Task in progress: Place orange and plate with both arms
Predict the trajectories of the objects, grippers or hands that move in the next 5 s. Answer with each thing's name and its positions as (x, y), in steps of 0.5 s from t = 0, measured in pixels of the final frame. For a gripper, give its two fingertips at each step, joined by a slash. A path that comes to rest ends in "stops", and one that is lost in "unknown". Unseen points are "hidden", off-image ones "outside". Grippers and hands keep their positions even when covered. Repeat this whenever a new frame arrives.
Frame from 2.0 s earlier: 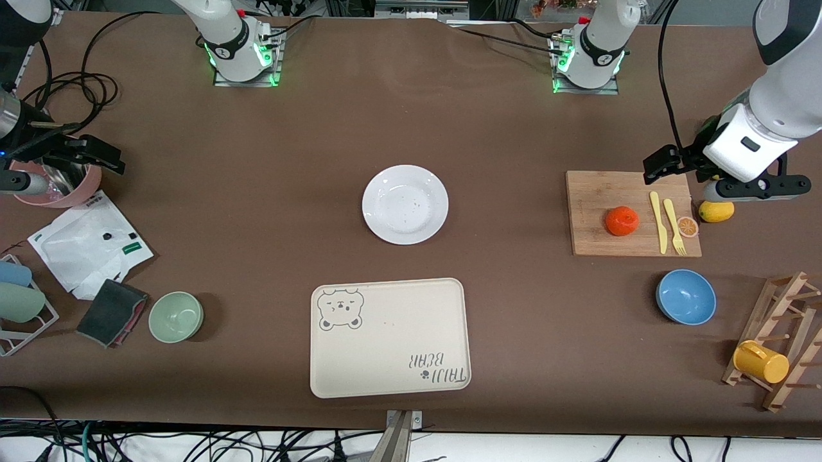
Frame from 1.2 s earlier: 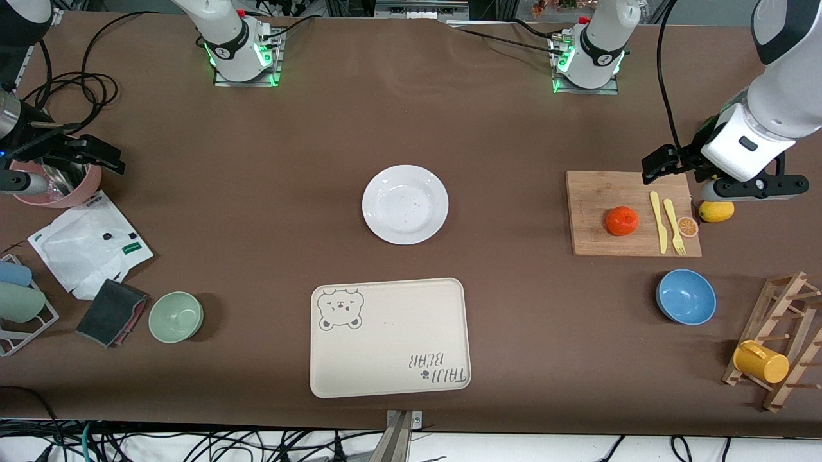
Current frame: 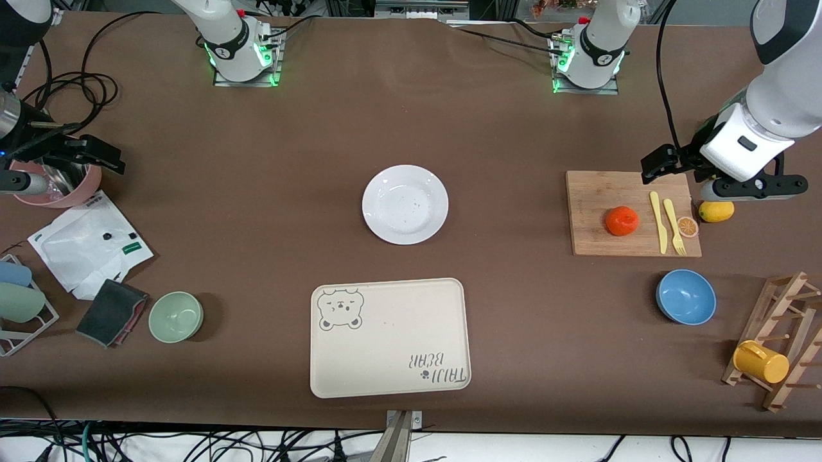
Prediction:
robot's left gripper: (645, 178)/(694, 177) (645, 178)/(693, 177) (644, 178)/(693, 177) (644, 178)/(692, 177) (643, 178)/(692, 176) (640, 174)/(688, 172) (623, 200)/(668, 198) (601, 217)/(640, 219) (603, 220)/(640, 224) (610, 222)/(643, 226) (596, 220)/(625, 224)

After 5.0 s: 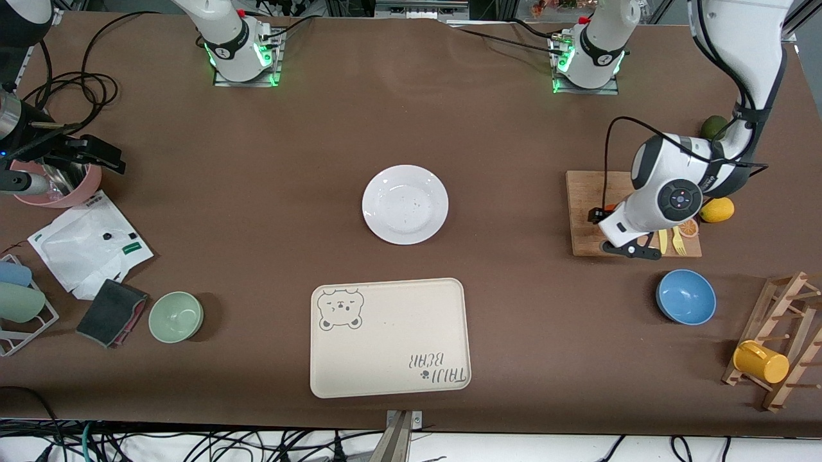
orange: (615, 216) hidden hidden hidden (388, 210) (388, 207) (393, 193) stops
robot's left gripper: (595, 220)/(624, 224) (518, 207)/(550, 208) (424, 200)/(455, 198) (393, 203)/(421, 199) (391, 209)/(425, 205) (419, 216)/(456, 209) (498, 216)/(542, 212) (621, 199)/(671, 193) (646, 183)/(691, 183) (637, 162)/(685, 163) (639, 164)/(686, 165)
robot's right gripper: (71, 167)/(120, 169) (71, 167)/(121, 169) (71, 167)/(120, 169) (71, 167)/(120, 169) (71, 167)/(120, 169) (79, 173)/(128, 173) (117, 184)/(159, 179) (174, 190)/(207, 185) (222, 203)/(245, 201) (270, 207)/(290, 206) (299, 202)/(311, 199)

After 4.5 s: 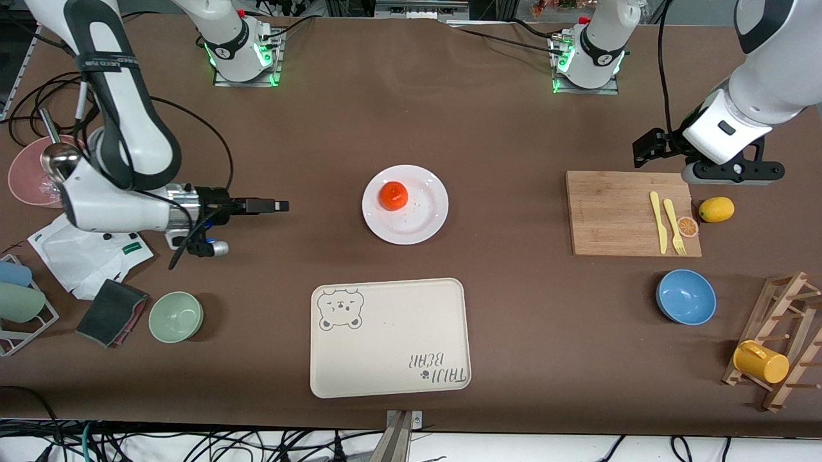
robot's right gripper: (267, 207)/(287, 206) (299, 202)/(311, 199) (313, 200)/(325, 195) (339, 206)/(349, 200) (351, 210)/(361, 202) (354, 209)/(364, 200) (359, 210)/(369, 201) (364, 212)/(374, 203) (371, 212)/(377, 207) stops

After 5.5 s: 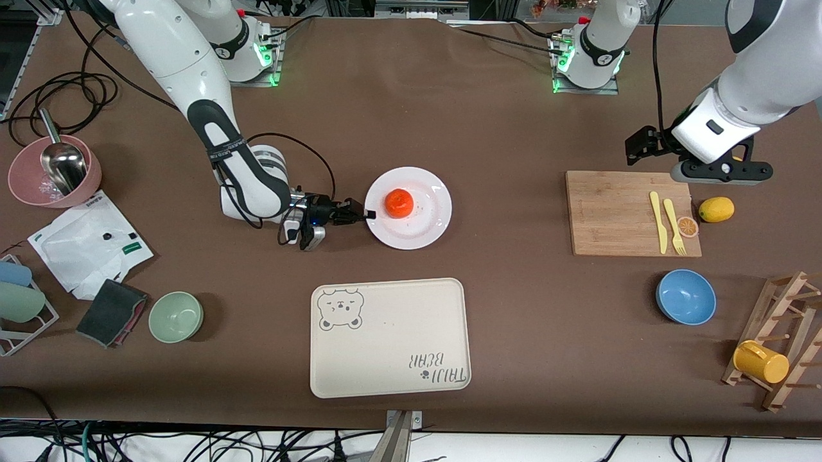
orange: (399, 203) (400, 218) (389, 245) (372, 270) (365, 295) (361, 309) (357, 320) (357, 322) (356, 321) (351, 321) (347, 321)
white plate: (408, 208) (410, 223) (399, 251) (381, 278) (374, 302) (370, 318) (366, 328) (365, 331) (364, 330) (359, 330) (355, 330)
robot's right gripper: (374, 215)/(375, 215) (375, 228)/(375, 227) (361, 253)/(361, 253) (342, 278)/(342, 278) (335, 301)/(335, 301) (333, 315)/(333, 315) (327, 325)/(327, 325) (329, 325)/(329, 325) (331, 323)/(332, 323) (325, 325)/(332, 322) (309, 326)/(319, 320)

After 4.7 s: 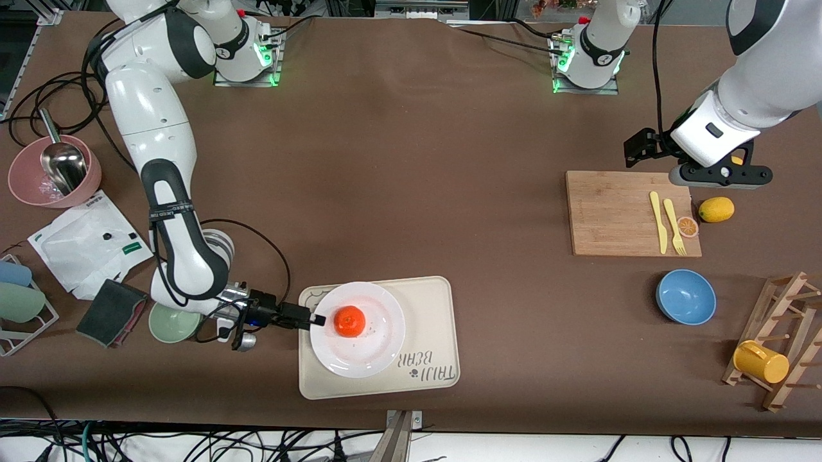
robot's right gripper: (313, 326)/(324, 321) (307, 327)/(318, 321) (300, 325)/(315, 318) (285, 311)/(306, 300) (251, 288)/(279, 276) (214, 260)/(248, 246) (181, 205)/(222, 200) (148, 158)/(192, 158) (97, 139)/(143, 144) (78, 139)/(127, 143) (65, 139)/(114, 143)

